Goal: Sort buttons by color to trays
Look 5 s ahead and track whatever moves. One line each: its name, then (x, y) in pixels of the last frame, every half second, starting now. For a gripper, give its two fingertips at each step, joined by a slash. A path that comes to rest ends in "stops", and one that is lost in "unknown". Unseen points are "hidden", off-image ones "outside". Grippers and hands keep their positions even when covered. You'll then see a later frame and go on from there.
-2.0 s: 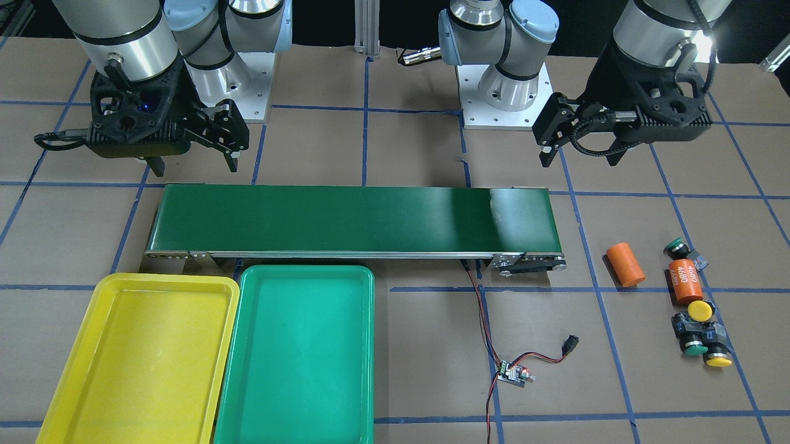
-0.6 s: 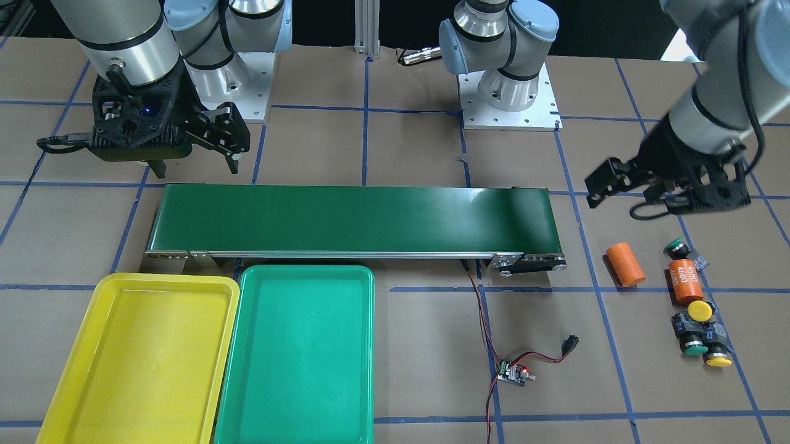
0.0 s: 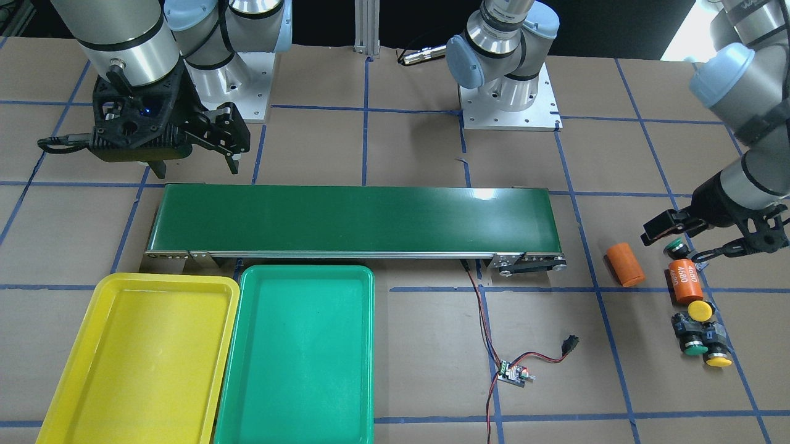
plain orange cylinder: (625, 264) (625, 264) (625, 264) (626, 264) (628, 264) (593, 248) (548, 229) (504, 210) (497, 220) (489, 218) (481, 215)
robot's left gripper: (683, 235)/(643, 242) (663, 252)/(626, 258) (642, 262)/(607, 263) (630, 268)/(611, 267) (638, 270)/(615, 263) (591, 250)/(568, 236) (530, 221)/(514, 203) (511, 223)/(502, 204) (512, 227)/(504, 204) (539, 232)/(519, 199) (602, 223)/(567, 192)

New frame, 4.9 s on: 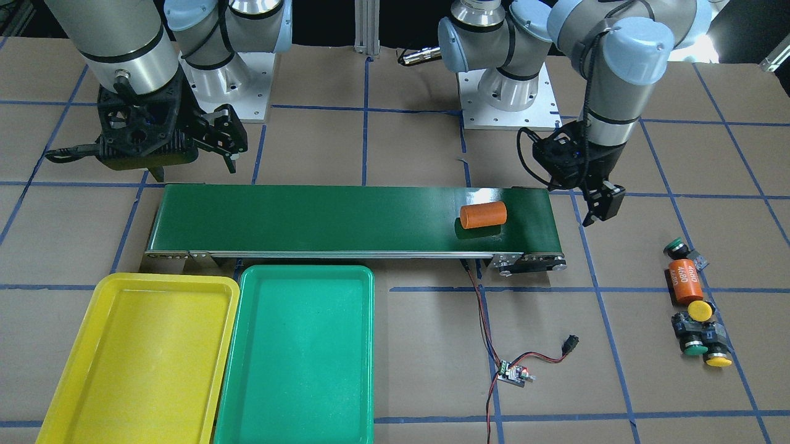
plain orange cylinder: (483, 215) (474, 215) (465, 215) (456, 215) (447, 215) (437, 215) (428, 215) (418, 215) (409, 215) (400, 215) (390, 215)
orange cylinder with white print: (685, 281) (685, 281) (685, 281) (685, 281) (685, 281) (677, 275) (641, 249) (597, 225) (533, 206) (503, 206) (495, 215)
robot's left gripper: (584, 224)/(553, 192) (684, 230)/(640, 205) (725, 258)/(681, 239) (715, 274)/(674, 269) (698, 283)/(660, 282) (693, 280)/(671, 279) (686, 246)/(662, 243) (601, 229)/(576, 218) (524, 211)/(507, 194) (509, 217)/(499, 198) (509, 230)/(493, 203)
robot's right gripper: (230, 168)/(165, 176) (201, 174)/(141, 189) (200, 169)/(146, 192) (207, 159)/(160, 188) (204, 154)/(167, 191) (198, 152)/(174, 194) (199, 155)/(182, 198) (204, 178)/(193, 216) stops

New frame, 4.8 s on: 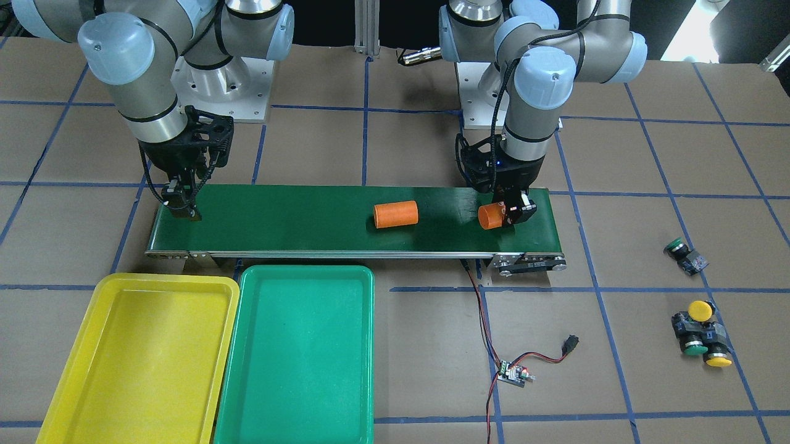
plain orange cylinder: (395, 215) (385, 215) (376, 215) (367, 215) (357, 215) (349, 215) (340, 215) (331, 215) (322, 214) (313, 213) (304, 213)
orange cylinder with white print: (499, 213) (490, 217) (481, 220) (472, 220) (463, 220) (455, 220) (446, 220) (437, 220) (429, 220) (421, 220) (412, 220)
green push button: (685, 255) (685, 255) (685, 255) (685, 255) (685, 255) (688, 255) (691, 254) (695, 253) (613, 237) (533, 222) (517, 220)
robot's left gripper: (506, 225)/(495, 206) (521, 232)/(498, 201) (618, 254)/(576, 225) (719, 250)/(672, 225) (731, 251)/(687, 238) (709, 256)/(670, 253) (696, 261)/(674, 259) (700, 260)/(679, 258) (634, 246)/(612, 243) (547, 229)/(526, 226) (519, 220)/(497, 216)

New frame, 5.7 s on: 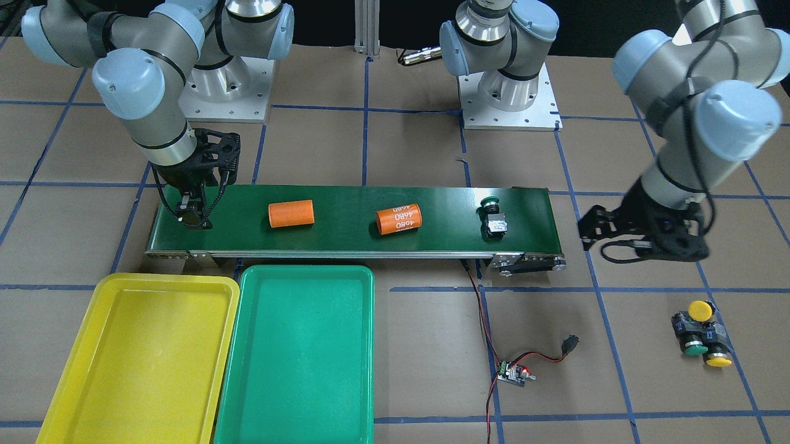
plain orange cylinder: (290, 213) (281, 213) (271, 213) (262, 213) (253, 213) (244, 213) (234, 213) (225, 212) (215, 212) (206, 212) (196, 212)
orange cylinder with white print: (399, 220) (390, 218) (380, 218) (371, 218) (361, 218) (352, 218) (343, 218) (334, 218) (325, 218) (315, 218) (306, 218)
green push button: (492, 217) (484, 217) (475, 217) (466, 217) (457, 217) (448, 217) (440, 217) (431, 217) (422, 217) (413, 217) (403, 217)
yellow push button: (700, 314) (700, 314) (700, 314) (700, 314) (700, 314) (700, 314) (705, 308) (709, 302) (690, 289) (622, 267) (534, 244)
robot's left gripper: (631, 249)/(580, 245) (748, 279)/(699, 271) (747, 300)/(702, 287) (723, 308)/(682, 283) (712, 311)/(679, 283) (714, 318)/(689, 295) (711, 319)/(687, 297) (712, 315)/(698, 304) (705, 293)/(689, 282) (626, 272)/(609, 264) (532, 238)/(517, 236)
robot's right gripper: (214, 186)/(208, 225) (217, 180)/(211, 218) (218, 180)/(212, 218) (218, 182)/(212, 220) (209, 187)/(202, 226) (212, 186)/(197, 225) (223, 187)/(188, 221) (233, 193)/(185, 213) (237, 194)/(187, 202) stops

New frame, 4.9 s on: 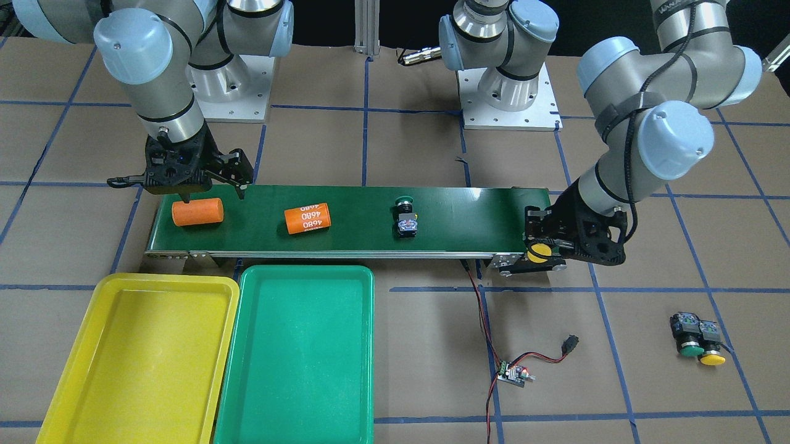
plain orange cylinder: (197, 212) (188, 212) (178, 212) (167, 211) (157, 212) (138, 226) (119, 239) (104, 249) (99, 249) stops
orange cylinder with white print: (307, 218) (298, 218) (288, 218) (278, 218) (268, 218) (259, 218) (249, 218) (240, 218) (231, 218) (222, 218) (212, 218)
green push button: (405, 217) (396, 216) (387, 216) (378, 216) (368, 216) (359, 216) (349, 216) (340, 216) (331, 216) (323, 216) (314, 216)
yellow push button: (538, 247) (519, 234) (504, 228) (493, 226) (482, 224) (473, 224) (463, 224) (454, 224) (446, 224) (438, 224) (429, 224)
robot's left gripper: (544, 245)/(528, 242) (518, 218)/(503, 219) (545, 218)/(507, 222) (634, 249)/(589, 250) (713, 300)/(666, 294) (713, 324)/(668, 315) (699, 321)/(656, 311) (688, 320)/(660, 314) (692, 324)/(660, 316) (692, 325)/(650, 315) (684, 326)/(654, 318)
robot's right gripper: (241, 195)/(191, 198) (242, 194)/(193, 198) (242, 195)/(193, 199) (243, 195)/(193, 199) (243, 195)/(193, 200) (244, 200)/(195, 204) (246, 210)/(198, 213) (247, 211)/(199, 215) (247, 213)/(199, 217) (247, 216)/(199, 220) (250, 219)/(200, 224)

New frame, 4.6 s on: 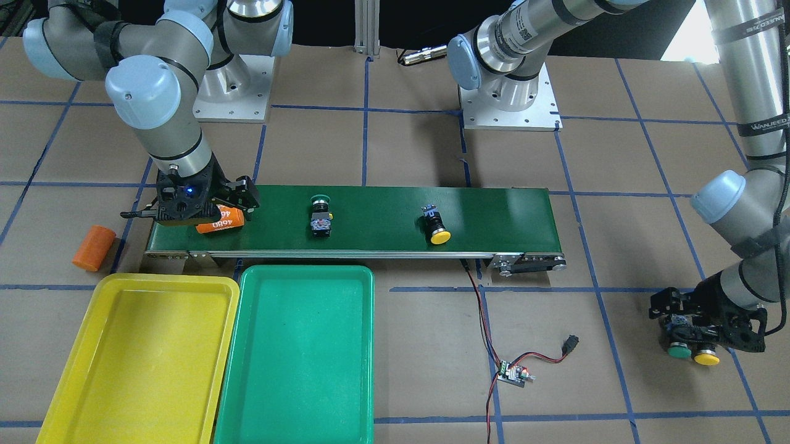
plain orange cylinder: (94, 248) (94, 248) (94, 248) (94, 248) (94, 248) (94, 248) (94, 248) (94, 248) (73, 244) (52, 241) (41, 239)
orange cylinder with white print: (220, 218) (210, 218) (200, 218) (190, 218) (181, 218) (172, 217) (164, 217) (156, 217) (138, 235) (119, 252) (110, 261)
green push button: (321, 216) (312, 216) (302, 216) (293, 216) hidden hidden hidden hidden hidden hidden (286, 352)
yellow push button: (436, 224) (427, 224) (418, 224) (409, 223) (400, 223) (392, 223) (386, 223) (381, 222) (374, 222) (367, 222) (363, 222)
green push button: (678, 337) (677, 333) (676, 329) (675, 325) (604, 281) (526, 233) (502, 226) (482, 222) (474, 222) (467, 221) (463, 221)
robot's left gripper: (690, 325)/(650, 315) (684, 326)/(656, 319) (680, 326)/(658, 320) (680, 316)/(660, 311) (621, 262)/(601, 258) (533, 220)/(514, 217) (500, 205)/(482, 204) (530, 212)/(489, 212) (646, 248)/(597, 248) (739, 305)/(689, 300) (737, 331)/(689, 325)
robot's right gripper: (248, 217)/(199, 221) (252, 220)/(202, 225) (265, 219)/(216, 223) (283, 216)/(235, 220) (301, 211)/(256, 215) (299, 230)/(258, 234) (284, 232)/(265, 234) (280, 257)/(258, 258) (289, 339)/(265, 342) (303, 338)/(251, 344) (293, 283)/(240, 288)

